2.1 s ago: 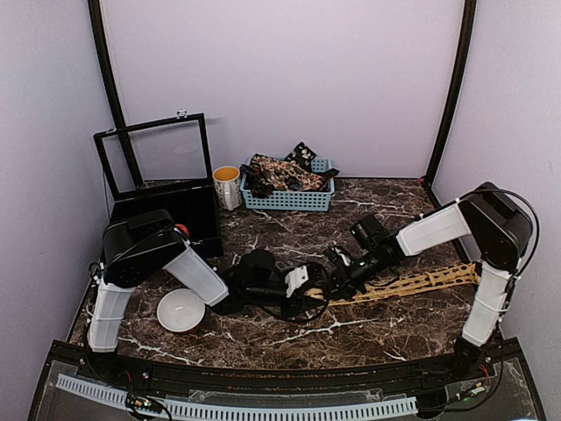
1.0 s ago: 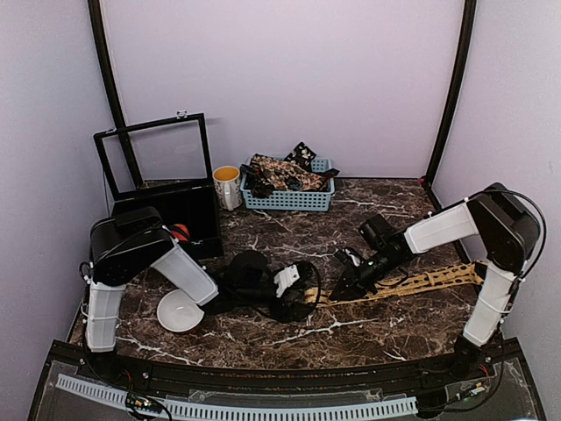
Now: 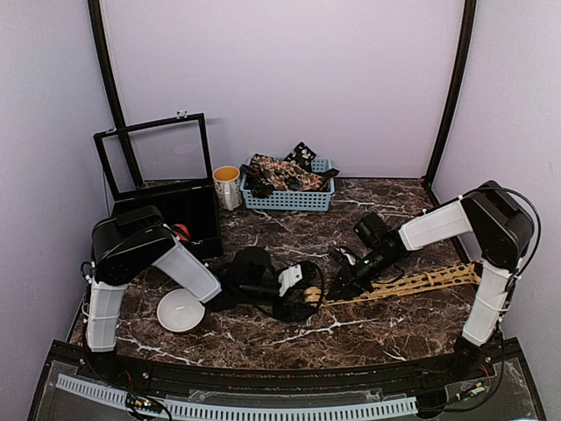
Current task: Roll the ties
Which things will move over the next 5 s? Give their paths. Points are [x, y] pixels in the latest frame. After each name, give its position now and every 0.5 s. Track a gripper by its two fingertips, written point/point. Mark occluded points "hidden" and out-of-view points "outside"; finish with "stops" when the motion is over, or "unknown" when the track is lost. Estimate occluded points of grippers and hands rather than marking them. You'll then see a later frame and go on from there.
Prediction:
robot's left gripper: [312, 287]/[316, 311] [308, 293]/[309, 305] [294, 285]/[298, 306] [309, 282]/[311, 296] [316, 291]/[318, 305] [314, 292]/[316, 303] [312, 292]/[315, 303] [312, 291]/[314, 303] [312, 291]/[314, 303] [311, 290]/[314, 306] [301, 284]/[307, 308]
robot's right gripper: [329, 298]/[329, 299] [325, 300]/[326, 300] [320, 300]/[320, 300] [319, 300]/[319, 300] [319, 300]/[319, 300] [322, 292]/[327, 295] [308, 290]/[315, 295] [304, 294]/[309, 297] [311, 295]/[312, 295] [325, 295]/[325, 295] [329, 296]/[330, 296]

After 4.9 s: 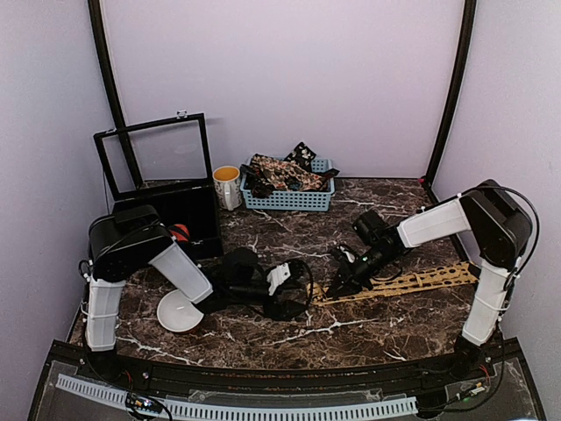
yellow patterned tie: [406, 284] [406, 284] [397, 288] [398, 288] [399, 288] [399, 288] [393, 288] stops
robot's left gripper: [300, 286]/[306, 308] [317, 283]/[321, 307] [309, 299]/[310, 309] [299, 296]/[301, 314] [312, 292]/[314, 305] [316, 296]/[318, 309] [311, 298]/[313, 310] [312, 297]/[314, 310] [304, 285]/[309, 311] [313, 285]/[319, 316] [317, 297]/[319, 311]
robot's right gripper: [329, 296]/[330, 296] [329, 296]/[329, 296] [319, 302]/[320, 302] [319, 305]/[319, 306] [319, 305]/[319, 305] [319, 305]/[319, 305] [313, 287]/[322, 292] [314, 299]/[315, 300] stops

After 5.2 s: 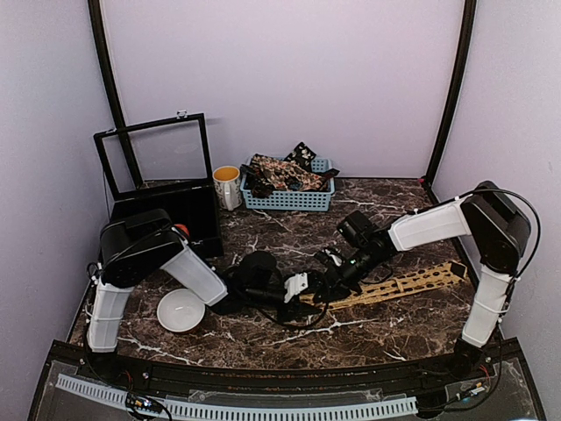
yellow patterned tie: [393, 288] [388, 289] [388, 289] [381, 289] [376, 295] stops
robot's left gripper: [317, 298]/[318, 310] [301, 292]/[306, 318] [307, 293]/[311, 310] [301, 300]/[303, 309] [292, 295]/[294, 302] [293, 296]/[295, 305] [293, 296]/[295, 305] [286, 285]/[293, 311] [285, 270]/[295, 299] [300, 289]/[303, 309] [306, 296]/[307, 306]
robot's right gripper: [315, 302]/[316, 302] [317, 302]/[318, 303] [318, 302]/[318, 303] [322, 284]/[330, 288] [331, 294]/[336, 296] [312, 285]/[321, 289] [302, 298]/[310, 301] [306, 300]/[306, 300] [312, 301]/[313, 302] [313, 301]/[313, 302] [312, 297]/[318, 299]

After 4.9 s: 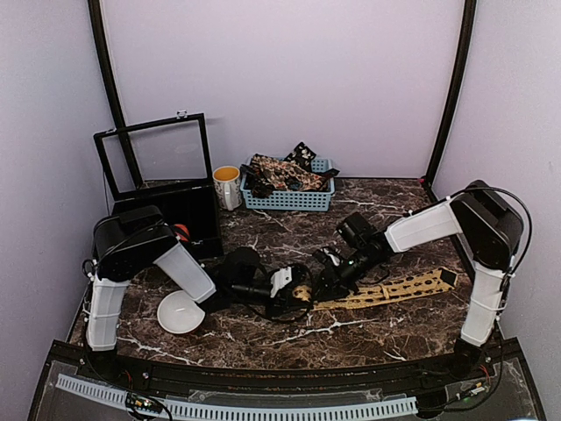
robot's left gripper: [307, 295]/[308, 305] [307, 297]/[308, 306] [306, 297]/[308, 307] [302, 286]/[306, 318] [315, 289]/[318, 313] [314, 296]/[315, 309] [309, 293]/[312, 317] [314, 296]/[316, 306] stops
robot's right gripper: [312, 298]/[317, 300] [305, 291]/[313, 294] [309, 296]/[309, 296] [318, 297]/[318, 297] [319, 297]/[320, 297] [318, 297]/[319, 298] [325, 302]/[325, 302] [324, 302]/[324, 302] [310, 287]/[319, 292] [307, 293]/[315, 296] [313, 293]/[313, 294]

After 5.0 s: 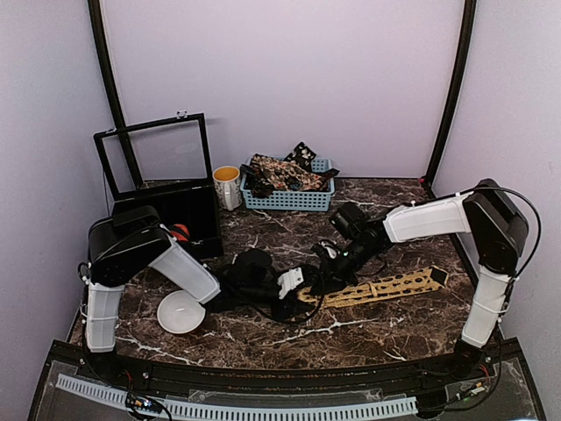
robot's left gripper: [309, 294]/[313, 310] [304, 286]/[312, 315] [324, 285]/[332, 310] [311, 293]/[314, 308] [306, 291]/[312, 315] [319, 294]/[322, 306] [310, 300]/[312, 310] [310, 300]/[312, 310] [303, 286]/[311, 314] [297, 262]/[313, 291] [321, 290]/[328, 317]
robot's right gripper: [314, 294]/[314, 294] [324, 293]/[324, 293] [326, 292]/[326, 292] [324, 291]/[325, 291] [331, 300]/[331, 300] [330, 299]/[330, 299] [321, 281]/[332, 287] [313, 297]/[316, 299] [326, 300]/[327, 301] [333, 301]/[334, 302] [334, 302]/[334, 302]

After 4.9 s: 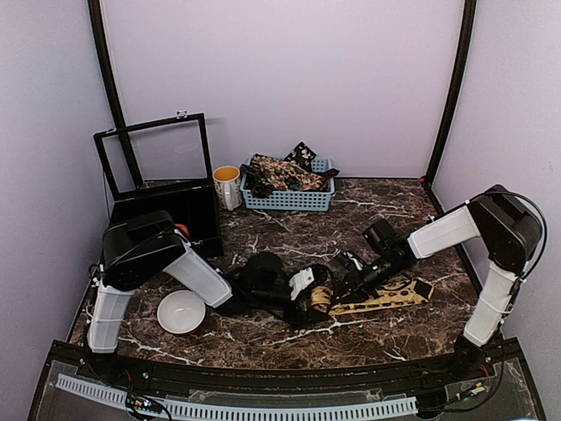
yellow patterned tie: [371, 299] [370, 301] [371, 302] [367, 301] [366, 301] [365, 302] [362, 303] [361, 303] [356, 303] stops
robot's left gripper: [321, 290]/[328, 317] [324, 297]/[327, 312] [321, 297]/[325, 312] [316, 297]/[320, 313] [309, 292]/[316, 320] [327, 292]/[331, 316] [319, 303]/[320, 315] [316, 303]/[318, 315] [313, 300]/[317, 320] [312, 297]/[318, 324] [330, 294]/[335, 316]
robot's right gripper: [334, 302]/[334, 302] [332, 293]/[341, 298] [318, 298]/[326, 303] [322, 301]/[323, 301] [336, 306]/[336, 306] [338, 307]/[338, 307] [337, 296]/[345, 301] [316, 299]/[325, 304] [324, 304]/[325, 304] [342, 307]/[342, 307] [340, 307]/[340, 307]

